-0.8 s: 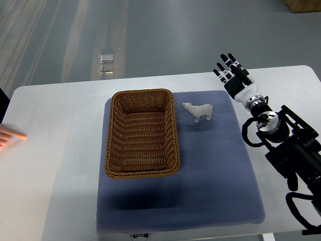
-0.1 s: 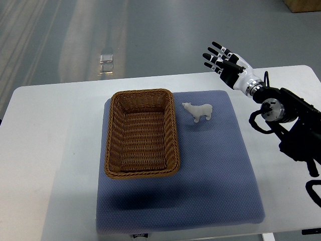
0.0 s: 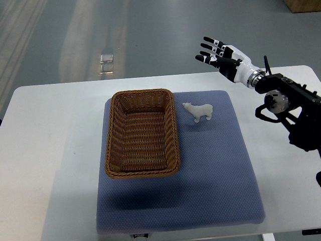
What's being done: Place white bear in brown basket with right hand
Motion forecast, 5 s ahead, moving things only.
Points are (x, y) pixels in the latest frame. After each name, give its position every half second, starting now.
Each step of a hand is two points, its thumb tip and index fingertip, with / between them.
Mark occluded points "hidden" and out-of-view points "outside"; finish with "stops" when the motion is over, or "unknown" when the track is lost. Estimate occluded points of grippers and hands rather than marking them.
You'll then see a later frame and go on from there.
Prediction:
white toy bear: (198, 112) (198, 112) (198, 112) (199, 103) (200, 94) (203, 69) (193, 50) (131, 97) (142, 113) (143, 119) (144, 123)
right black and white robot hand: (197, 57)/(205, 38) (217, 97)/(200, 72) (200, 108)/(187, 82) (201, 103)/(191, 81) (202, 98)/(195, 79) (207, 77)/(201, 60) (198, 59)/(191, 40) (139, 105)/(130, 88) (147, 121)/(140, 104) (148, 126)/(139, 105) (145, 111)/(134, 86)

